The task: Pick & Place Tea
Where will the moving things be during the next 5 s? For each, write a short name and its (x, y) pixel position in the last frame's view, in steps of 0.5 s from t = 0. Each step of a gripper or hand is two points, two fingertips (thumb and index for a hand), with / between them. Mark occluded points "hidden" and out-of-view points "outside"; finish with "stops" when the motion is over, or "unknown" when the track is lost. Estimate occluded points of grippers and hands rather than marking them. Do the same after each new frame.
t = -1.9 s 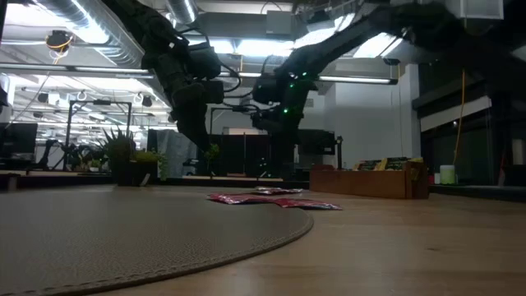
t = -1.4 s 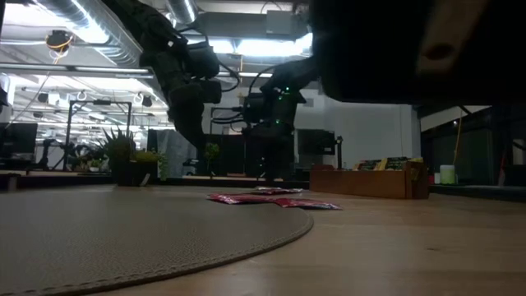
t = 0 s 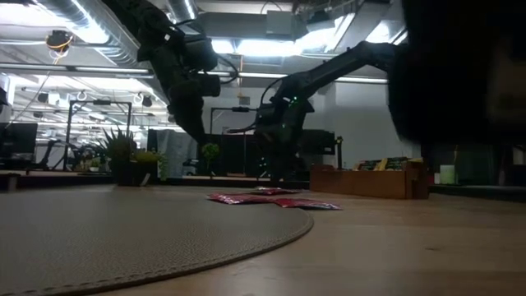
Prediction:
robot's left gripper: (204, 144)/(204, 141) (221, 124)/(221, 122) (252, 134)/(252, 134) (269, 156)/(269, 156) (269, 183)/(269, 183) (268, 187)/(268, 187) (271, 168)/(271, 167) (271, 177)/(272, 177) (260, 187)/(260, 187) (253, 190)/(253, 190) (232, 183)/(232, 183)
robot's right gripper: (274, 180)/(274, 180) (268, 115)/(268, 115) (269, 45)/(269, 45) (300, 22)/(300, 22) (323, 32)/(323, 32) (332, 34)/(332, 34) (330, 35)/(330, 36) (327, 36)/(327, 36) (326, 35)/(326, 35) (341, 41)/(341, 42) (340, 79)/(340, 79)

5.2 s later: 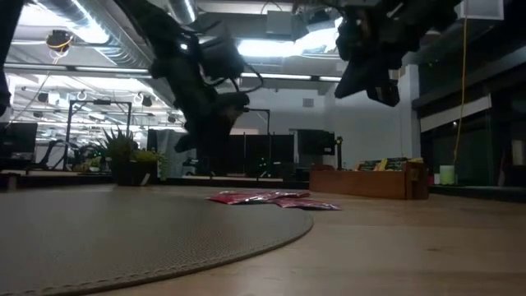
red tea packet: (241, 198) (241, 198) (241, 198) (242, 198) (245, 199) (249, 199) (248, 198) (253, 198) (260, 198) (258, 197) (247, 195)
round grey leather placemat: (127, 228) (127, 228) (127, 228) (128, 228) (130, 228) (133, 229) (130, 228) (132, 228) (136, 229) (118, 217) (113, 218)
robot's left gripper: (231, 169)/(231, 169) (231, 138)/(231, 137) (217, 152)/(217, 152) (222, 174)/(222, 174) (219, 205)/(219, 205) (225, 195)/(225, 195) (225, 180)/(225, 179) (224, 197)/(224, 197) (226, 206)/(226, 206) (233, 203)/(233, 203) (229, 191)/(229, 191)
robot's right gripper: (337, 96)/(338, 96) (302, 103)/(302, 104) (289, 120)/(289, 121) (290, 120)/(290, 121) (298, 146)/(299, 148) (273, 166)/(289, 188) (272, 166)/(287, 187) (269, 171)/(284, 189) (278, 181)/(294, 198) (264, 186)/(277, 202) (269, 191)/(270, 192)

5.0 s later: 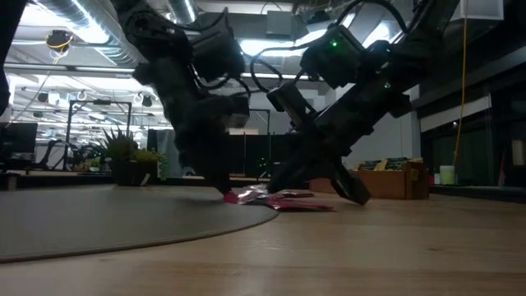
red tea packet: (247, 195) (237, 176) (225, 140) (222, 120) (210, 100) (201, 117) (191, 124) (193, 103) (206, 91) (220, 82) (235, 73)
robot's left gripper: (229, 191)/(229, 191) (232, 105)/(232, 103) (219, 112)/(219, 109) (217, 105)/(217, 112) (212, 99)/(213, 105) (204, 112)/(204, 112) (192, 122)/(192, 122) (195, 94)/(195, 94) (203, 73)/(203, 73) (196, 77)/(196, 76) (201, 85)/(201, 79)
robot's right gripper: (269, 191)/(270, 192) (248, 156)/(248, 156) (239, 131)/(239, 131) (226, 98)/(226, 99) (218, 88)/(218, 89) (216, 94)/(218, 99) (215, 73)/(216, 84) (220, 95)/(221, 105) (206, 67)/(207, 78) (206, 69)/(207, 74) (229, 56)/(229, 56)

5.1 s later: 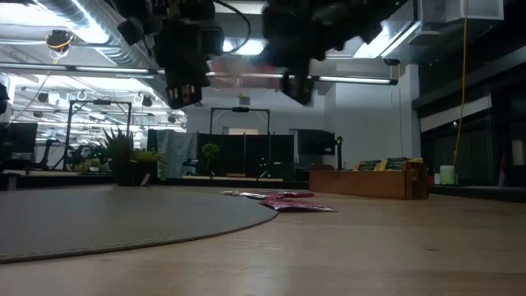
red tea packet: (238, 72) (307, 117) (330, 134) (335, 146) (333, 163) (335, 175) stops
robot's left gripper: (206, 84)/(206, 74) (211, 87)/(209, 68) (224, 103)/(224, 90) (224, 107)/(224, 97) (223, 113)/(225, 105) (223, 113)/(225, 105) (224, 113)/(226, 104) (229, 110)/(230, 102) (253, 118)/(255, 107) (264, 163)/(266, 160) (268, 193)/(268, 193)
robot's right gripper: (252, 66)/(252, 66) (318, 107)/(318, 107) (337, 121)/(337, 121) (338, 137)/(338, 137) (337, 154)/(337, 154) (336, 157)/(340, 158) (325, 153)/(331, 156) (300, 126)/(302, 130) (333, 123)/(336, 128) (344, 128)/(346, 133) (343, 123)/(347, 128)

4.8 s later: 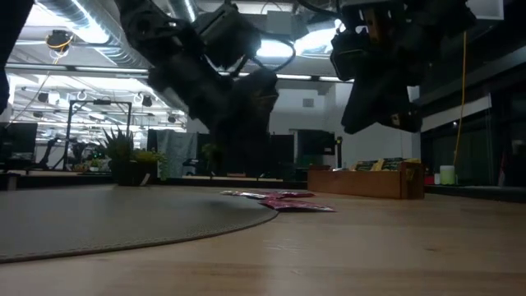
red tea packet: (298, 206) (295, 206) (289, 206) (292, 206) (294, 206) (291, 202) (285, 200) (255, 165) (224, 119) (222, 110) (226, 105)
person's right hand: outside outside outside outside outside (443, 155)/(446, 159) (471, 167)/(474, 171) (493, 179)/(495, 182) (487, 176)/(489, 180) outside outside
robot's left gripper: (281, 174)/(281, 174) (253, 202)/(253, 202) (262, 171)/(262, 171) (263, 195)/(263, 195) (255, 215)/(256, 215) (255, 216)/(255, 216) (255, 216)/(255, 215) (246, 145)/(246, 145) (203, 85)/(202, 86) (206, 91)/(197, 101) (220, 85)/(211, 96)
robot's right gripper: (345, 125)/(348, 131) (340, 142)/(344, 147) (325, 178)/(345, 196) (317, 169)/(339, 189) (328, 194)/(350, 212) (302, 208)/(324, 228) (307, 218)/(308, 220) (268, 168)/(268, 168) (230, 111)/(230, 111) (227, 100)/(228, 101) (228, 93)/(228, 94)

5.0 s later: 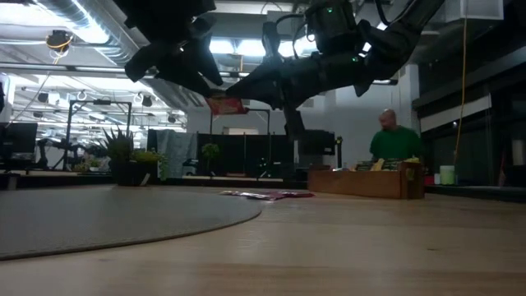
red tea packet: (226, 104) (226, 100) (226, 100) (212, 76) (199, 56) (195, 49) (212, 42) (221, 47) (265, 87) (309, 113) (332, 140)
robot's left gripper: (220, 86)/(212, 96) (217, 92)/(216, 92) (216, 93)/(216, 93) (187, 85)/(187, 85) (193, 48)/(193, 48) (192, 43)/(192, 43) (209, 40)/(209, 40) (212, 45)/(212, 45) (200, 60)/(199, 40) (203, 86)/(202, 67) (208, 94)/(208, 78)
robot's right gripper: (228, 93)/(228, 94) (226, 85)/(226, 86) (226, 81)/(227, 89) (228, 67)/(229, 84) (226, 50)/(226, 67) (226, 36)/(225, 53) (226, 38)/(225, 55) (227, 42)/(227, 43) (263, 75)/(263, 75) (315, 102)/(315, 102) (336, 125)/(336, 125)

